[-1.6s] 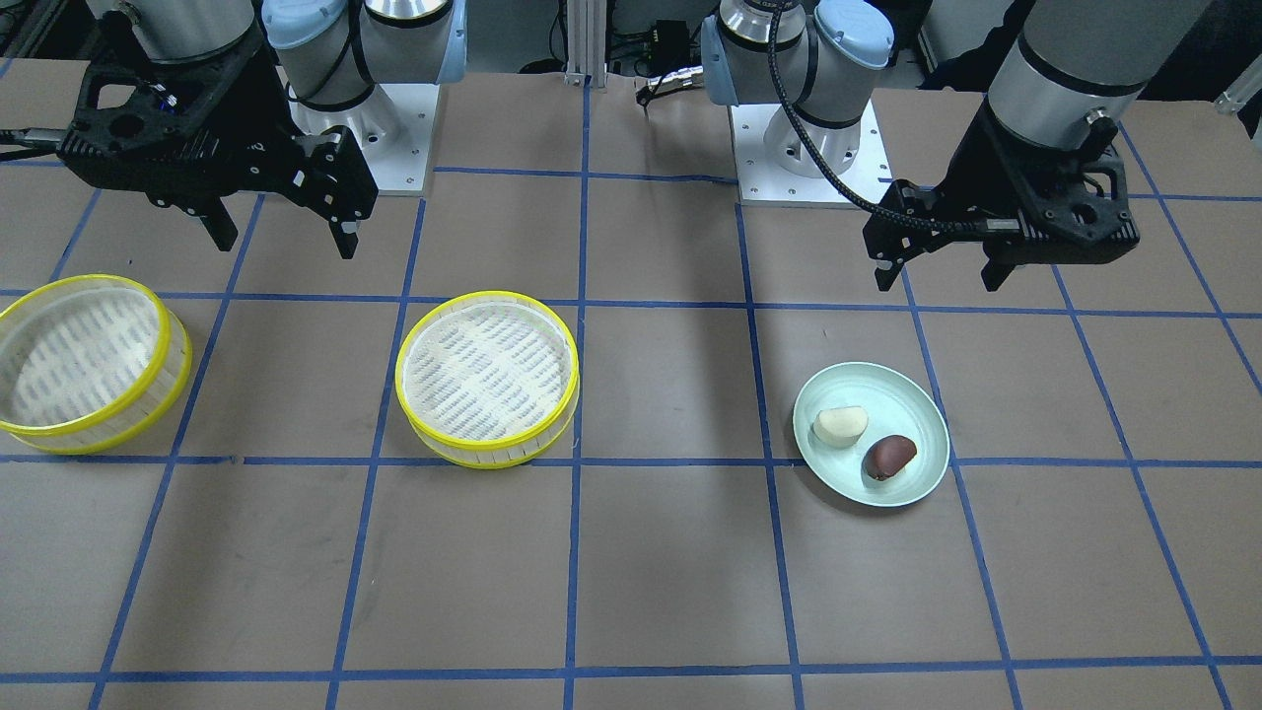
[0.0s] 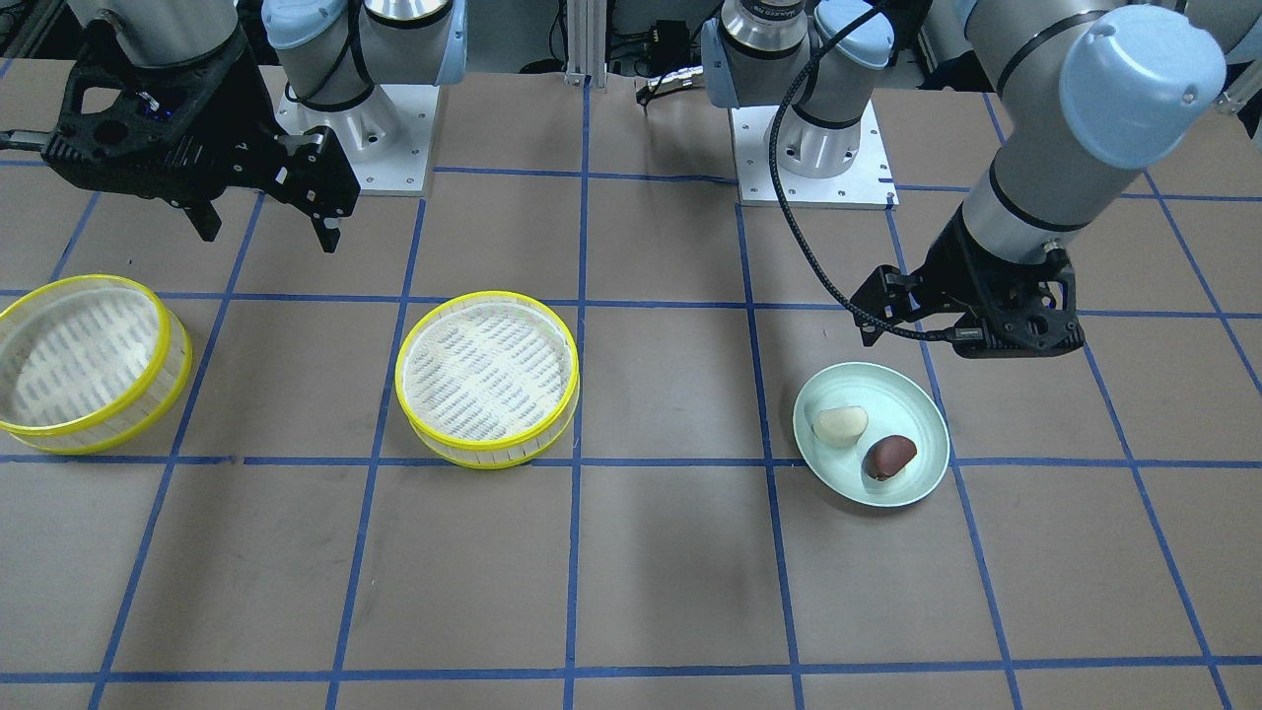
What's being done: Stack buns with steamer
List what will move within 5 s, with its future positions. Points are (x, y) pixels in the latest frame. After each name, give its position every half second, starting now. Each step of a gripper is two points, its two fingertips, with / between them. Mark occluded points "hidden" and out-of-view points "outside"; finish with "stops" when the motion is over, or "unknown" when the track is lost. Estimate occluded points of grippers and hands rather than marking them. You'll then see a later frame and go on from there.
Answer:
yellow-rimmed steamer basket: (87, 363) (87, 363) (87, 363) (87, 363) (87, 363) (83, 362) (78, 362) (73, 361) (76, 350) (84, 334) (114, 320)
white bun: (840, 424) (840, 424) (840, 424) (840, 424) (840, 424) (840, 424) (840, 424) (840, 424) (804, 417) (747, 407) (677, 390)
robot's left gripper: (953, 337)/(868, 339) (940, 363)/(863, 368) (914, 383)/(844, 386) (892, 408)/(826, 409) (881, 420)/(821, 421) (878, 416)/(820, 421) (869, 414)/(813, 424) (847, 417)/(828, 420) (867, 415)/(857, 417) (811, 400)/(805, 402) (658, 372)/(651, 374)
robot's right gripper: (330, 242)/(221, 232) (326, 236)/(217, 226) (313, 245)/(202, 235) (149, 259)/(37, 244) outside outside (15, 365)/outside outside outside outside (9, 312)/(1, 312)

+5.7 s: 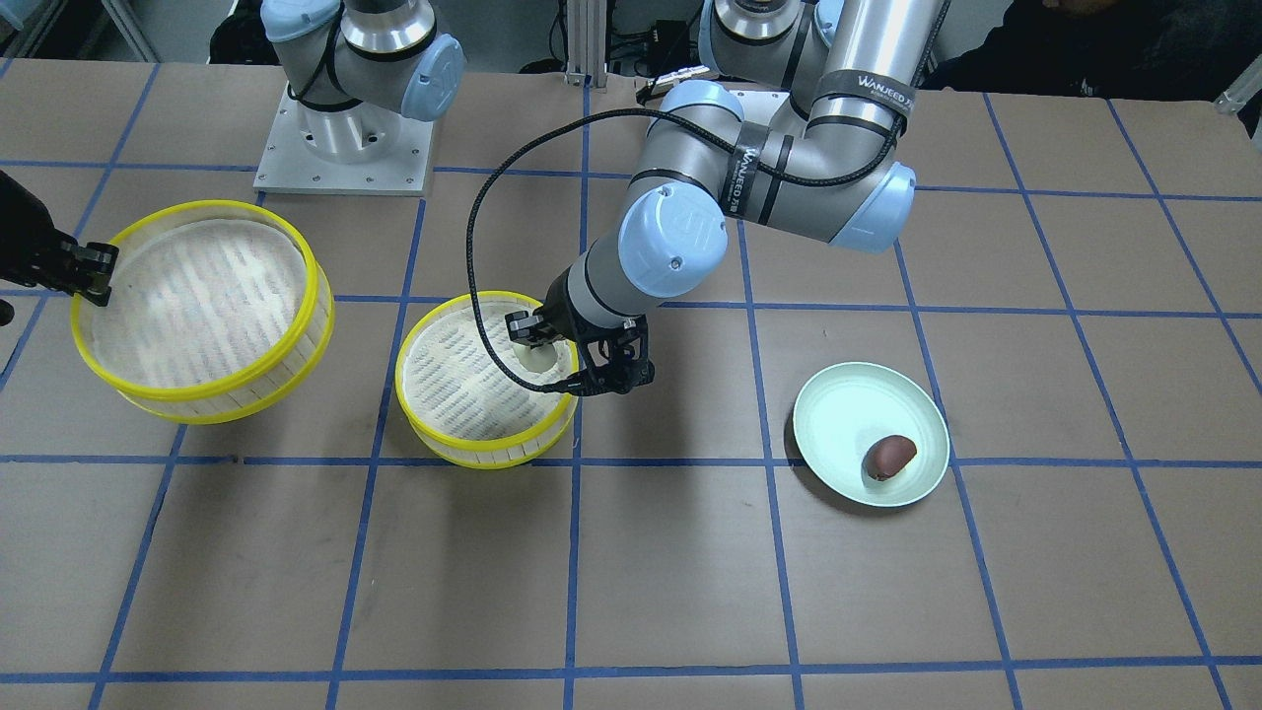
yellow-rimmed steamer basket: (203, 310) (261, 312) (320, 315) (395, 327) (457, 338) (476, 342) (481, 346) stops
brown bun: (889, 456) (889, 456) (889, 456) (889, 456) (889, 456) (889, 456) (889, 456) (889, 456) (894, 456) (901, 456) (822, 424)
robot's left gripper: (542, 339)/(535, 341) (555, 343)/(517, 350) (589, 348)/(519, 361) (762, 395)/(684, 407) (944, 426)/(859, 423) (954, 449)/(876, 423) (933, 466)/(866, 432) (915, 465)/(856, 434) (894, 455)/(872, 445) (900, 446)/(890, 443) (840, 416)/(832, 416)
robot's right gripper: (106, 297)/(98, 297) (169, 301)/(162, 300) (228, 301)/(220, 301) (306, 311)/(299, 311) (377, 324)/(370, 323) (391, 326)/(385, 326) (393, 334)/(387, 333) (401, 342)/(394, 341) stops

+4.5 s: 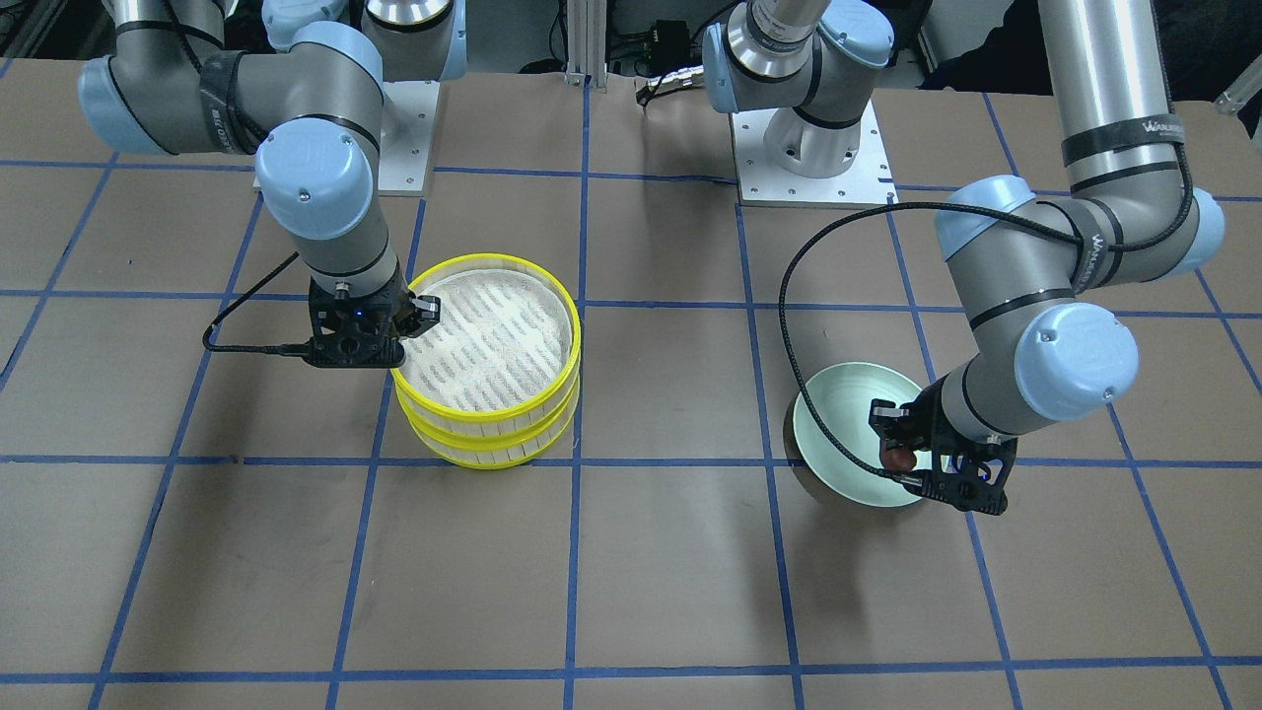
brown bun: (901, 456) (817, 422) (732, 388) (656, 356) (583, 326) (537, 306) (520, 299) stops
robot's left gripper: (900, 444)/(889, 442) (834, 414)/(827, 414) (738, 377)/(730, 378) (636, 336)/(629, 337) (562, 312)/(554, 312) (544, 290)/(515, 292) (552, 280)/(480, 286) (662, 326)/(581, 338) (828, 314)/(737, 323) (916, 290)/(823, 295) (927, 282)/(836, 285)
robot's right gripper: (399, 341)/(392, 341) (396, 346)/(389, 346) (396, 347)/(389, 347) (397, 350)/(379, 350) (371, 307)/(284, 305) (353, 238)/(241, 233) (359, 225)/(249, 219) stops

